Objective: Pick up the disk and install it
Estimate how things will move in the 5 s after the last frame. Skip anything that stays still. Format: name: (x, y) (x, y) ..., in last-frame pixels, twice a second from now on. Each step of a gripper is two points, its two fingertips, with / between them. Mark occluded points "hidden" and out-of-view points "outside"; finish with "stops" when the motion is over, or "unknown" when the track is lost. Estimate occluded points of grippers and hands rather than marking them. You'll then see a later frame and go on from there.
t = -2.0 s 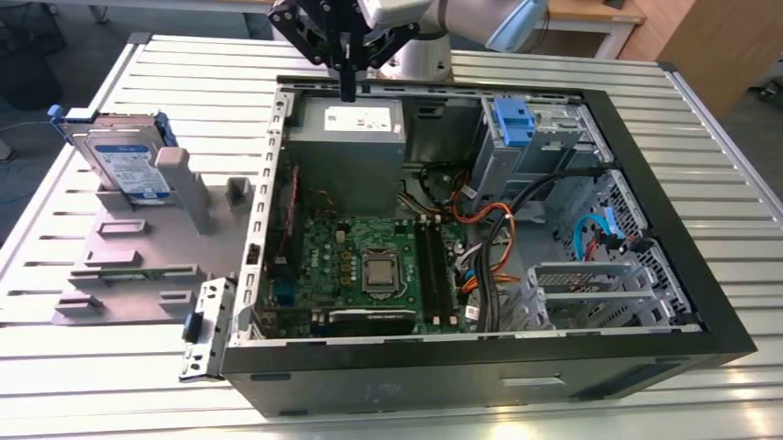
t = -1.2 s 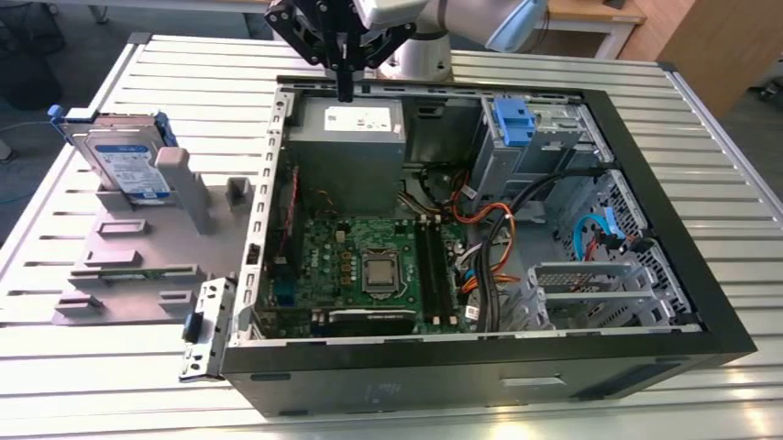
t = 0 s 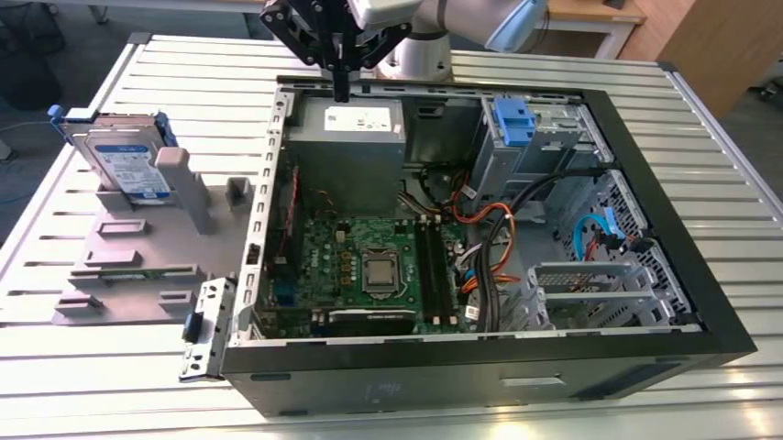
gripper: (351, 109)/(351, 109) (350, 109)/(349, 109) (349, 109)/(348, 109) (347, 110)/(347, 110) (346, 110)/(345, 110) (344, 110)/(344, 110) (343, 110)/(343, 110) (342, 111)/(341, 111) stops

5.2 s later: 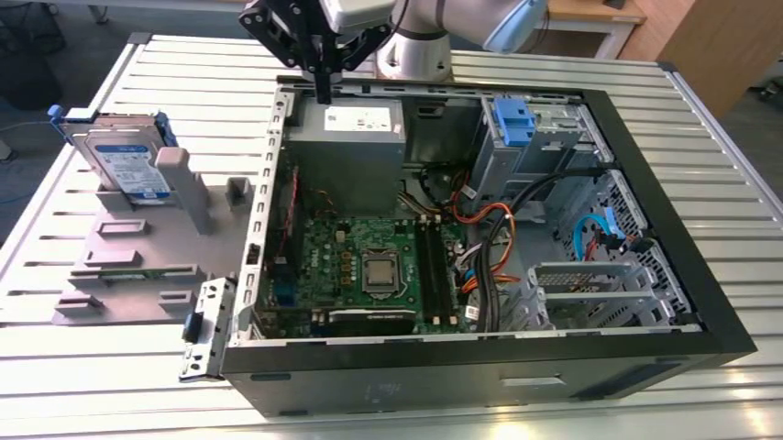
gripper: (335, 111)/(334, 111) (333, 112)/(332, 112) (331, 112)/(330, 112) (329, 112)/(329, 112) (327, 112)/(327, 112) (326, 112)/(325, 112) (324, 113)/(323, 113) (322, 113)/(322, 113) stops

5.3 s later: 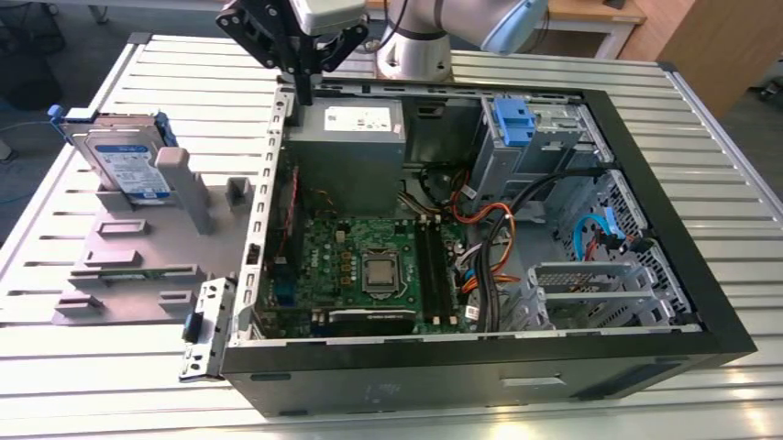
gripper: (317, 113)/(316, 113) (315, 114)/(315, 114) (314, 114)/(313, 114) (313, 114)/(312, 114) (311, 114)/(311, 114) (310, 114)/(310, 114) (308, 114)/(308, 114) (306, 114)/(306, 114) stops

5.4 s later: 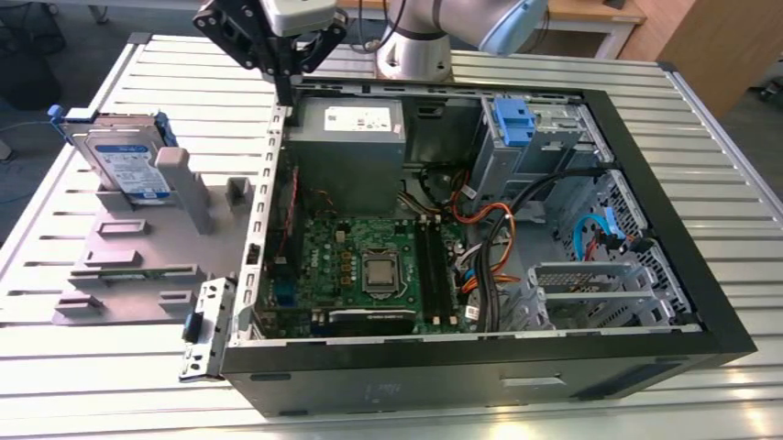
gripper: (299, 115)/(298, 115) (297, 115)/(296, 115) (295, 115)/(295, 115) (293, 115)/(293, 115) (292, 115)/(291, 115) (290, 116)/(289, 116) (288, 116)/(288, 116) (287, 116)/(286, 116) stops

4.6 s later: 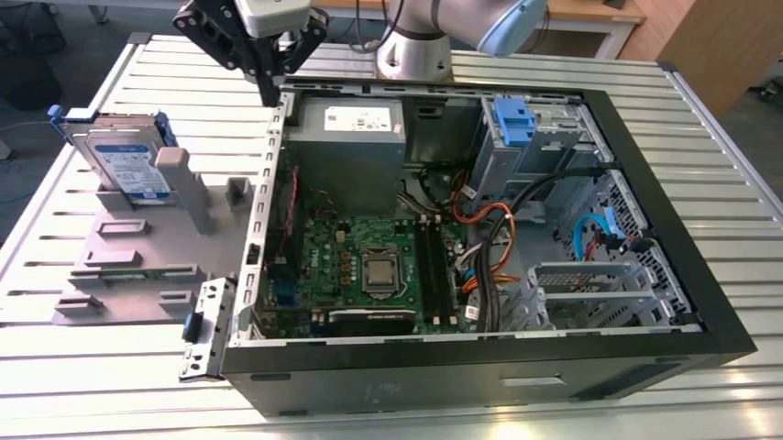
gripper: (283, 116)/(283, 116) (281, 117)/(281, 117) (280, 117)/(279, 117) (278, 117)/(277, 117) (276, 117)/(276, 117) (275, 117)/(274, 117) (273, 117)/(273, 117) stops

